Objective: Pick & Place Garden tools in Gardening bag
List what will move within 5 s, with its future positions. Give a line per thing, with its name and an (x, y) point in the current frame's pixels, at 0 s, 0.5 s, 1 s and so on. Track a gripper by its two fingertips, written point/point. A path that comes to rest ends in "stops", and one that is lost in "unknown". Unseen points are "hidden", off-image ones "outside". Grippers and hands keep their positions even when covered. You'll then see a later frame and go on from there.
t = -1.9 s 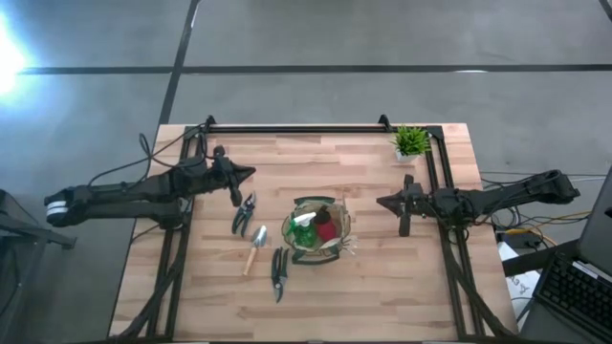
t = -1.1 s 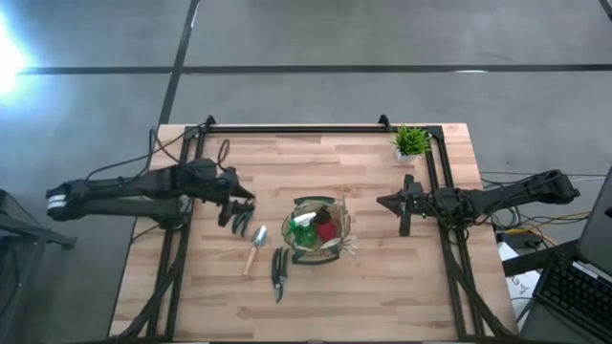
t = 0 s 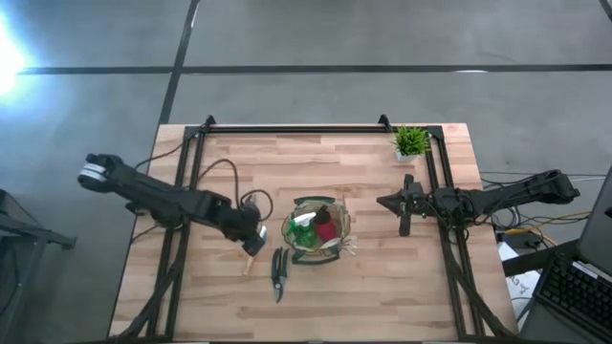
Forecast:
wooden-handled trowel: (255, 249) (255, 249) (255, 249) (257, 247) (260, 244) (267, 228) (274, 220) (276, 222) (282, 223) (289, 223) (289, 223)
robot's left gripper: (253, 238)/(260, 245) (250, 248)/(258, 255) (254, 251)/(262, 257) (256, 246)/(261, 250) (258, 245)/(260, 248) (260, 224)/(262, 227) (285, 217)/(286, 222) (277, 220)/(277, 225) (292, 223)/(291, 228) (299, 221)/(299, 226) (294, 221)/(294, 225)

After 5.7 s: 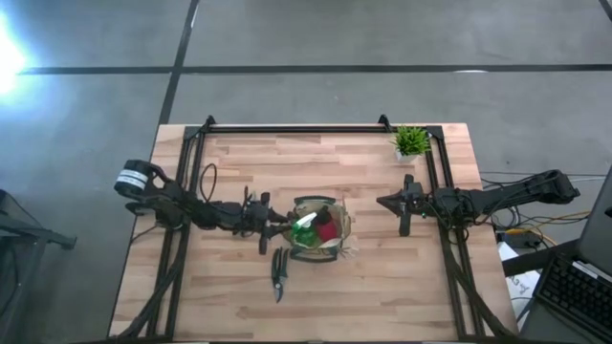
green straight-blade snips: (244, 215) (244, 215) (244, 215) (244, 215) (244, 215) (244, 215) (244, 215) (244, 215) (244, 215) (249, 208) (258, 197)
robot's left gripper: (293, 222)/(293, 228) (294, 220)/(294, 233) (287, 222)/(287, 236) (268, 213)/(269, 226) (242, 205)/(250, 214) (233, 211)/(243, 216) (237, 211)/(246, 215) (237, 213)/(246, 217) (234, 215)/(241, 219) (238, 215)/(240, 216) (249, 203)/(250, 205)

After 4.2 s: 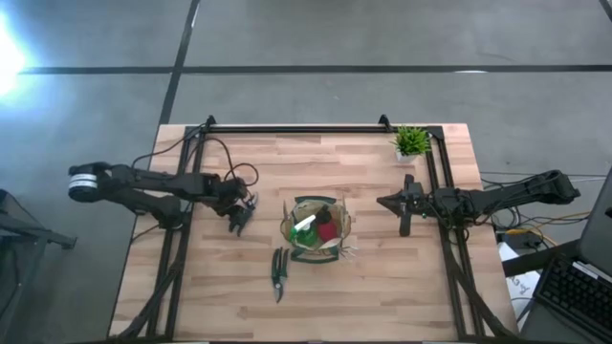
wooden-handled trowel: (286, 220) (286, 220) (286, 220) (286, 220) (286, 220) (286, 220) (283, 218) (277, 220) (274, 224) stops
green straight-blade snips: (244, 215) (253, 204) (262, 193) (294, 187) (315, 199) (323, 208) (318, 212) (309, 215) (304, 218) stops
robot's left gripper: (233, 216)/(239, 220) (242, 212)/(244, 214) (257, 191)/(258, 193) (288, 176)/(288, 180) (317, 192)/(317, 195) (321, 194)/(321, 198) (317, 201)/(316, 204) (311, 203)/(310, 206) (306, 211)/(304, 214) (309, 208)/(305, 218) (298, 184)/(296, 198)

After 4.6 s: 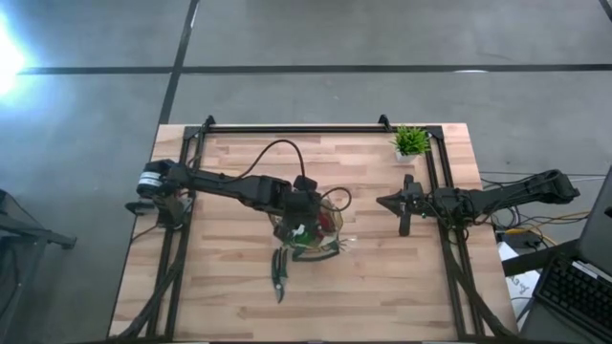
robot's left gripper: (310, 207)/(305, 217) (294, 182)/(293, 196) (271, 177)/(273, 187) (276, 179)/(277, 188) (287, 179)/(288, 187) (287, 177)/(288, 186) (287, 179)/(288, 186) (286, 182)/(287, 190) (288, 188)/(288, 195) (290, 200)/(289, 207) (288, 203)/(287, 211)
robot's right gripper: (376, 200)/(376, 200) (376, 200)/(376, 200) (376, 200)/(376, 200) (376, 200)/(376, 200) (376, 200)/(376, 200) (383, 198)/(383, 198) (348, 232)/(348, 232) (322, 267)/(322, 267) (319, 253)/(319, 253) (316, 240)/(316, 240) (316, 230)/(316, 230)

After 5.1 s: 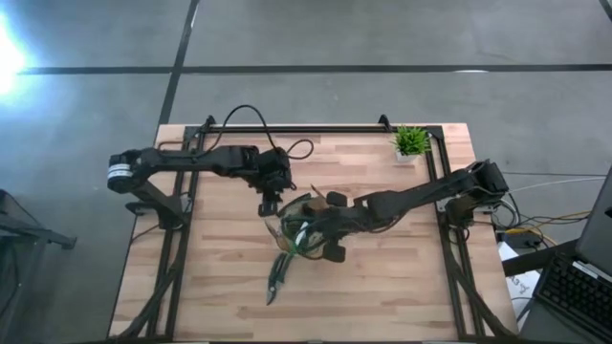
green curved-blade pruners: (277, 277) (277, 277) (277, 277) (277, 277) (277, 277) (277, 277) (277, 277) (277, 277) (276, 277) (268, 273) (257, 268)
robot's left gripper: (284, 194)/(284, 202) (264, 181)/(265, 189) (253, 189)/(256, 194) (254, 221)/(258, 230) (260, 241)/(265, 253) (270, 253)/(275, 265) (275, 252)/(282, 264) (278, 252)/(285, 263) (275, 254)/(281, 264) (274, 257)/(275, 259) (267, 250)/(268, 252)
robot's right gripper: (317, 231)/(317, 231) (321, 236)/(321, 236) (343, 225)/(343, 225) (365, 210)/(365, 209) (374, 204)/(374, 204) (372, 204)/(372, 204) stops

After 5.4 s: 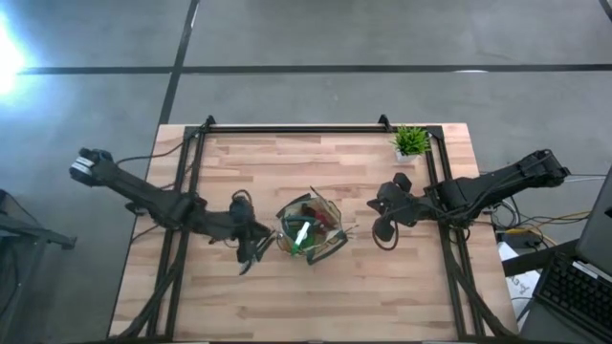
green curved-blade pruners: (258, 251) (276, 213) (300, 204) (309, 205) (312, 206) (312, 209) stops
robot's left gripper: (269, 231)/(269, 234) (285, 196)/(285, 200) (316, 186)/(317, 189) (327, 189)/(328, 192) (330, 185)/(331, 188) (325, 193)/(326, 196) (323, 197)/(325, 203) (319, 187)/(322, 201) (292, 178)/(293, 193) (252, 185)/(252, 186) (237, 197)/(237, 197)
robot's right gripper: (367, 204)/(367, 204) (366, 201)/(366, 201) (365, 201)/(365, 201) (365, 201)/(365, 201) (365, 201)/(365, 201) (365, 201)/(365, 201) (365, 201)/(365, 201) (365, 201)/(365, 201) (362, 201)/(362, 201) (365, 204)/(365, 204) (376, 214)/(376, 214)

